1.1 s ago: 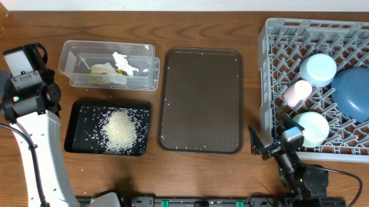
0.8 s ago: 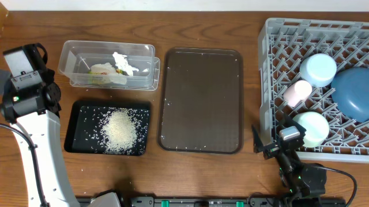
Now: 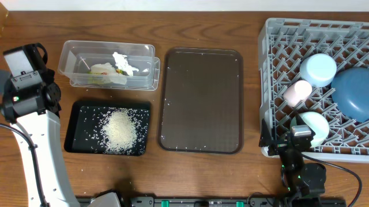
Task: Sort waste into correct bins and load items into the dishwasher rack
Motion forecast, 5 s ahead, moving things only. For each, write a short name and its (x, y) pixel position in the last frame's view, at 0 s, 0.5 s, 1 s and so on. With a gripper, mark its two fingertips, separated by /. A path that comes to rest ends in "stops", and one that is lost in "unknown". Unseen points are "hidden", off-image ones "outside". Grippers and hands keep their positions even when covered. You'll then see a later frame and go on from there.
robot's left gripper: (19, 108)/(31, 76) (19, 108)/(31, 76) (19, 108)/(31, 76) (19, 108)/(31, 76) (19, 108)/(31, 76) (18, 108)/(31, 76) (9, 110)/(20, 76) (13, 127)/(27, 92) (72, 112)/(95, 91) (80, 138)/(106, 121) (93, 122)/(122, 116)

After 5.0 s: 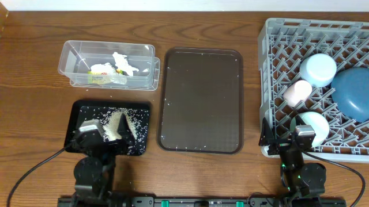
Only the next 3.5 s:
robot's left gripper: (94, 120)/(124, 115) (107, 116)/(135, 116) (105, 113)/(134, 113) (101, 119)/(129, 116) stops

